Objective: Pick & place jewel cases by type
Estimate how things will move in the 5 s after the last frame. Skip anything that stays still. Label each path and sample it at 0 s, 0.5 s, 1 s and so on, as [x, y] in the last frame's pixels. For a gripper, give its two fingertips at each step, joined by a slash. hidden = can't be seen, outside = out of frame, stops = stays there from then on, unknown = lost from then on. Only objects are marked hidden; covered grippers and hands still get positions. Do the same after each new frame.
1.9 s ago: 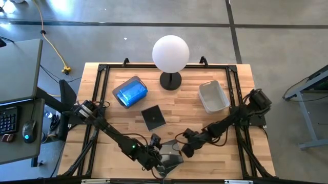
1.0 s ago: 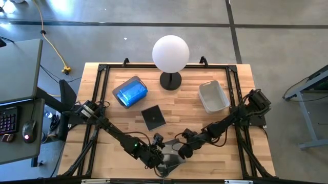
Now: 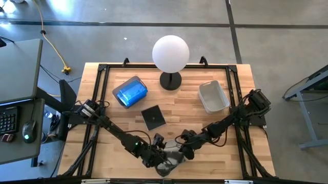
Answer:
black jewel case: [172, 153] [172, 152] [173, 150] [173, 147] [176, 134] [203, 102] [213, 96] [215, 96] [213, 96] stops
robot's left gripper: [166, 145]/[163, 152] [166, 144]/[163, 151] [167, 140]/[165, 148] [167, 140]/[165, 147] [162, 128]/[162, 137] [164, 126]/[165, 136] [163, 119]/[163, 129] [162, 121]/[163, 131] [155, 121]/[156, 131] [144, 133]/[146, 144] [131, 128]/[136, 136]
robot's right gripper: [178, 152]/[179, 149] [175, 153]/[176, 150] [175, 153]/[175, 151] [175, 151]/[175, 150] [177, 141]/[177, 140] [204, 105]/[204, 105] [218, 98]/[218, 98] [217, 100]/[219, 98] [223, 93]/[226, 90] [199, 101]/[200, 98] [189, 121]/[189, 118]

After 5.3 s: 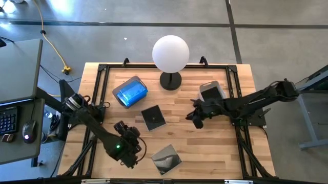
dark jewel case with disc: [153, 118] [153, 118] [153, 118] [154, 117] [158, 116] [160, 117] [162, 119] [162, 122] [163, 124] [163, 131] [166, 137]
robot's left gripper: [133, 127]/[137, 134] [133, 122]/[137, 128] [142, 122]/[141, 129] [147, 114]/[145, 120] [154, 116]/[151, 122] [158, 118]/[154, 124] [161, 117]/[157, 122] [161, 116]/[157, 122] [163, 123]/[159, 129] [165, 129]/[161, 135] [166, 137]/[162, 143]
robot's right gripper: [185, 119]/[186, 116] [172, 119]/[173, 116] [167, 116]/[168, 114] [164, 111]/[166, 110] [167, 113]/[169, 111] [168, 114]/[170, 112] [167, 117]/[169, 114] [164, 117]/[166, 113] [169, 128]/[171, 124] [169, 132]/[170, 128] [174, 141]/[175, 136]

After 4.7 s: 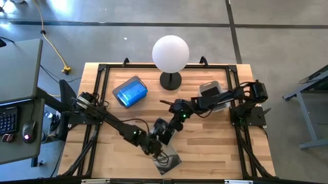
dark jewel case with disc: [163, 132] [168, 140] [168, 141] [169, 141] [169, 141] [168, 140] [167, 140] [166, 142] [163, 145] [161, 144] [160, 144]
robot's left gripper: [167, 132]/[163, 138] [166, 138]/[162, 144] [166, 141]/[161, 147] [165, 142]/[161, 148] [165, 139]/[161, 145] [165, 135]/[160, 141] [164, 136]/[159, 142] [165, 146]/[161, 152] [163, 154]/[158, 160] stops
robot's right gripper: [168, 132]/[169, 127] [176, 146]/[178, 140] [179, 149]/[181, 143] [182, 150]/[184, 144] [181, 152]/[183, 147] [178, 153]/[181, 148] [174, 149]/[177, 144] [173, 149]/[176, 144] [174, 153]/[177, 148] [172, 151]/[175, 146] [172, 151]/[173, 148]

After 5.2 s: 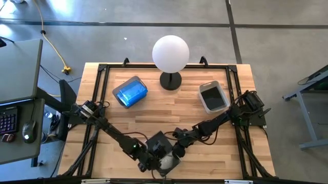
dark jewel case with disc: [160, 145] [160, 143] [160, 141] [160, 139] [157, 140] [156, 140] [156, 140] [156, 139] [155, 137] [155, 137] [155, 135]
robot's left gripper: [164, 154]/[159, 160] [165, 154]/[160, 161] [163, 151]/[158, 157] [163, 150]/[158, 157] [163, 152]/[158, 159] [165, 150]/[160, 157] [156, 149]/[153, 157] [152, 141]/[149, 148] [157, 138]/[153, 144] [161, 134]/[158, 141] [161, 133]/[159, 139]
robot's right gripper: [172, 152]/[173, 149] [173, 151]/[175, 148] [174, 150]/[175, 147] [174, 147]/[175, 144] [172, 144]/[174, 141] [174, 147]/[175, 144] [174, 142]/[175, 139] [169, 135]/[170, 132] [165, 138]/[167, 136] stops

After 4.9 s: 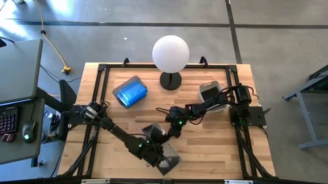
dark jewel case with disc: [155, 134] [155, 135] [162, 139] [183, 127] [198, 104] [211, 97] [212, 98] [212, 100] [211, 100] [209, 96] [210, 95]
robot's left gripper: [162, 133]/[159, 139] [161, 135]/[160, 137] [165, 137]/[165, 137] [181, 122]/[181, 122] [200, 101]/[200, 101] [214, 96]/[214, 96] [213, 92]/[212, 97] [214, 99]/[212, 104] [211, 98]/[209, 103] [207, 97]/[205, 101] [200, 96]/[198, 100]
robot's right gripper: [167, 141]/[168, 138] [166, 139]/[166, 137] [173, 137]/[172, 135] [199, 125]/[200, 122] [214, 128]/[215, 125] [215, 134]/[216, 131] [215, 136]/[216, 132] [215, 136]/[215, 133] [213, 125]/[213, 122] [211, 118]/[212, 115] [210, 114]/[211, 111]

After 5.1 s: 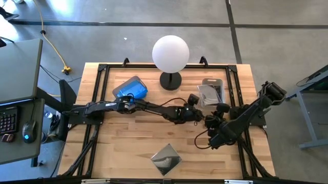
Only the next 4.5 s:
dark jewel case with disc: [210, 95] [210, 95] [210, 95] [211, 94] [213, 94] [216, 95] stops
robot's left gripper: [197, 95]/[195, 99] [164, 95]/[164, 101] [146, 93]/[148, 99] [134, 106]/[138, 111] [135, 112]/[139, 118] [135, 113]/[138, 118] [136, 114]/[140, 119] [137, 115]/[140, 120] [137, 115]/[140, 120] [147, 130]/[149, 137]
robot's right gripper: [211, 115]/[212, 112] [208, 114]/[209, 111] [205, 103]/[205, 103] [190, 94]/[190, 94] [201, 87]/[201, 87] [209, 87]/[209, 87] [209, 86]/[209, 86] [208, 90]/[208, 90] [212, 91]/[212, 91] [204, 95]/[204, 95]

